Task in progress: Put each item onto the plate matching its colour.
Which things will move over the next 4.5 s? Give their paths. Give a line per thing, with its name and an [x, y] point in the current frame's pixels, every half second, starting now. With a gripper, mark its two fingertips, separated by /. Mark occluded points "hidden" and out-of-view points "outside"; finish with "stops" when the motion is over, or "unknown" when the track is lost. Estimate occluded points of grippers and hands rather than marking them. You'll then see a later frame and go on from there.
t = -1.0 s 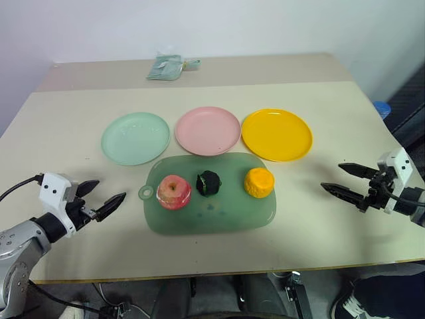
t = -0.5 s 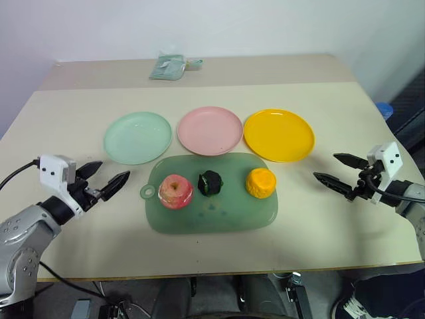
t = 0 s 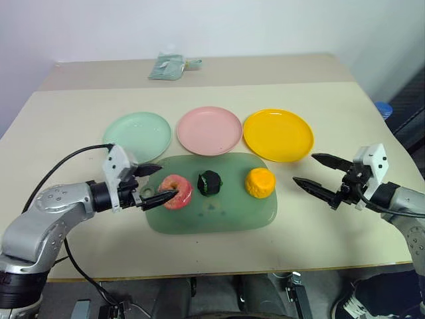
pink-red apple: [175, 192] [175, 187] [189, 126] [207, 130] stops
dark green vegetable: [209, 183] [209, 183] [209, 183] [210, 184] [203, 174] [161, 133] [138, 136] [137, 138] stops
round yellow cake: [260, 183] [260, 183] [260, 183] [260, 183] [260, 183] [260, 183] [262, 178] [270, 154] [278, 130] [274, 130]
left gripper: [179, 191]/[163, 167] [189, 193]/[174, 170] [200, 127]/[180, 110] [210, 141]/[194, 122] [210, 189]/[200, 163] [170, 135]/[156, 122] [158, 132]/[136, 121] [182, 176]/[162, 155] [207, 219]/[189, 189] [130, 184]/[102, 171]
right gripper: [292, 177]/[311, 155] [284, 178]/[303, 154] [268, 172]/[288, 146] [266, 187]/[285, 161] [267, 198]/[284, 169] [268, 194]/[285, 166] [255, 186]/[271, 157] [260, 157]/[277, 138] [264, 129]/[283, 118] [298, 168]/[319, 153]

